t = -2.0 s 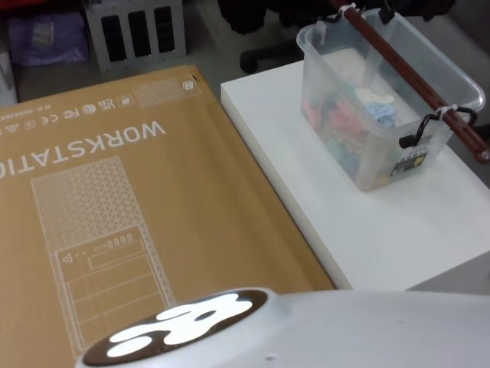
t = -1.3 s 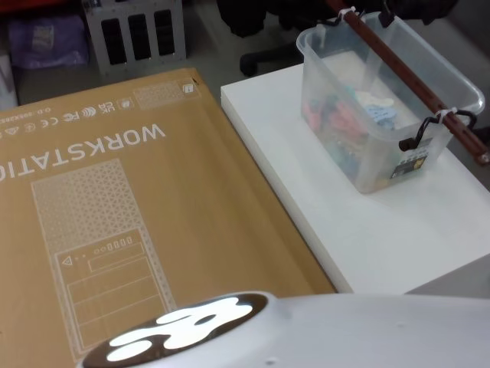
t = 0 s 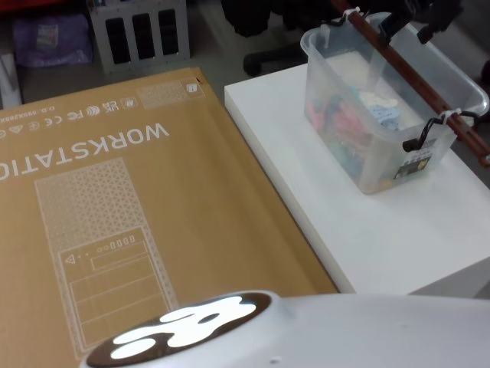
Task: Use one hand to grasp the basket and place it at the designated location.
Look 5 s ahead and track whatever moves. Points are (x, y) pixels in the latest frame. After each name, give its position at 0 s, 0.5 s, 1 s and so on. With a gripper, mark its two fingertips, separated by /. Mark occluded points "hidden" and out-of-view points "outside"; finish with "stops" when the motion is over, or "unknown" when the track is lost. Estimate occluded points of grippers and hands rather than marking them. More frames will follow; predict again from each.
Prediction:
clear plastic basket with brown handle: (387, 101) (387, 101) (387, 101) (387, 99) (386, 97) (385, 92) (386, 78) (386, 59) (383, 43) (366, 44) (333, 53)
robot's right gripper: (405, 64)/(383, 21) (397, 88)/(373, 49) (395, 102)/(369, 66) (391, 95)/(375, 72) (389, 83)/(383, 74) (387, 78)/(381, 69) (388, 61)/(382, 51) (393, 37)/(387, 26) (391, 16)/(384, 4) (369, 9)/outside (338, 22)/(327, 11)

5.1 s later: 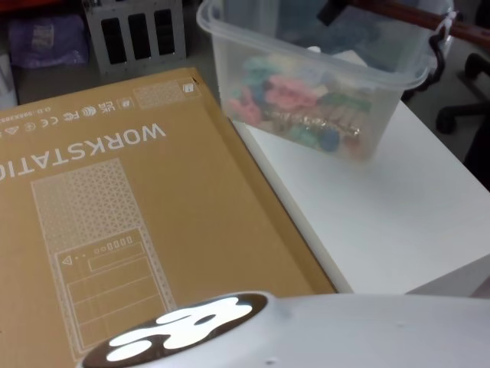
clear plastic basket with brown handle: (325, 55) (279, 79) (251, 122) (222, 177) (194, 212) (175, 235) (171, 254) (176, 262) (182, 264) stops
robot's right gripper: (330, 26)/(318, 15) (290, 58)/(275, 50) (257, 105)/(242, 100) (230, 167)/(215, 167) (202, 208)/(187, 209) (178, 225)/(163, 223) (174, 242)/(159, 242) (185, 252)/(171, 252) (197, 255)/(182, 257) (212, 240)/(172, 241) (223, 215)/(164, 211)

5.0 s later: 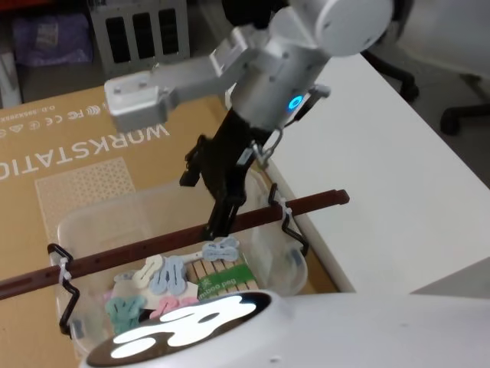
clear plastic basket with brown handle: (181, 262) (181, 262) (181, 262) (181, 262) (181, 262) (181, 262) (181, 262) (181, 262) (181, 259) (181, 251) (172, 234)
robot's right gripper: (223, 215)/(164, 211) (237, 172)/(177, 158) (241, 166)/(182, 151) (223, 189)/(161, 179) (203, 221)/(140, 219) (201, 235)/(141, 239) (206, 247)/(147, 253) (208, 253)/(155, 259) (201, 250)/(175, 253) (195, 243)/(186, 243) (190, 226)/(187, 226)

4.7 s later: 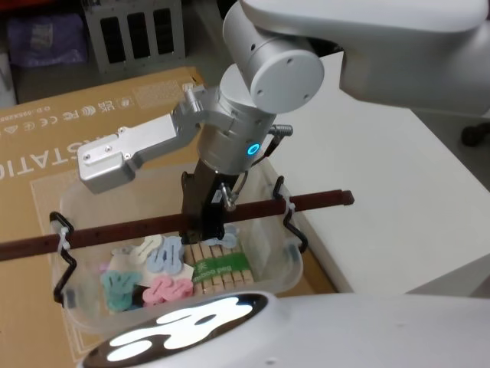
clear plastic basket with brown handle: (178, 245) (168, 226) (195, 178) (221, 134) (249, 105) (285, 91) (320, 77) (351, 69) (365, 82) (375, 90) (383, 95)
robot's right gripper: (192, 240)/(187, 240) (188, 217)/(186, 217) (200, 181)/(198, 180) (246, 118)/(244, 117) (269, 85)/(267, 84) (306, 47)/(304, 46) (343, 31)/(342, 30) (357, 48)/(356, 47) (365, 63)/(364, 62) (371, 74)/(370, 73) (374, 82)/(373, 81)

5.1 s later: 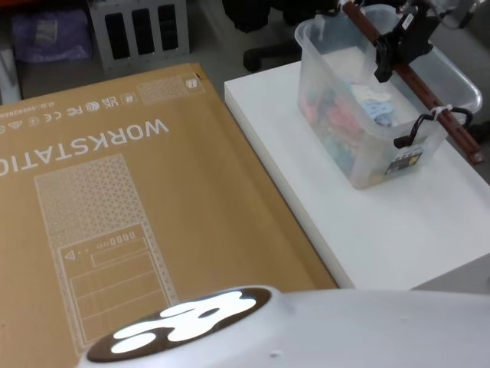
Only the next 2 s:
robot's right gripper: (374, 84)/(373, 83) (373, 88)/(372, 87) (376, 93)/(366, 79) (384, 85)/(364, 52) (395, 49)/(373, 4)

